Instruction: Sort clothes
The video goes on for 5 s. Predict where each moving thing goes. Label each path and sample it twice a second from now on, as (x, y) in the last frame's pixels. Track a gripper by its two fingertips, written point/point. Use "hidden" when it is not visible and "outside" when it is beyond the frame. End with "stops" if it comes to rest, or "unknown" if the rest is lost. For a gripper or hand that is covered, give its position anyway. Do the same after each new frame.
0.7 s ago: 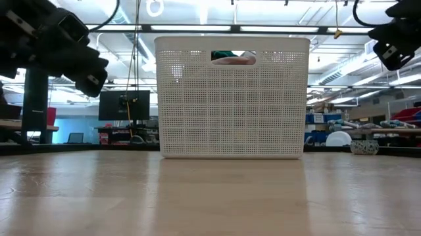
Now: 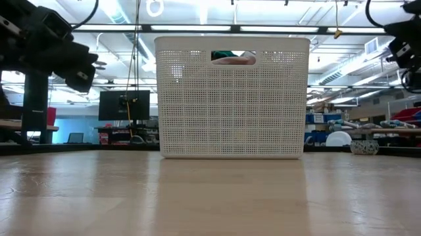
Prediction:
robot's left gripper: (95, 58)/(86, 51) (94, 54)/(85, 47) (96, 55)/(88, 49) (95, 56)/(87, 48) (95, 56)/(87, 49) (95, 56)/(87, 49) (105, 68)/(99, 64) (106, 72)/(101, 69) (109, 63)/(104, 59) (105, 60)/(99, 56) (105, 55)/(99, 51)
robot's right gripper: (404, 8)/(384, 28) outside/(387, 20) (368, 20)/(351, 36) (343, 41)/(333, 52) (327, 61)/(323, 69) (321, 80)/(319, 85) stops

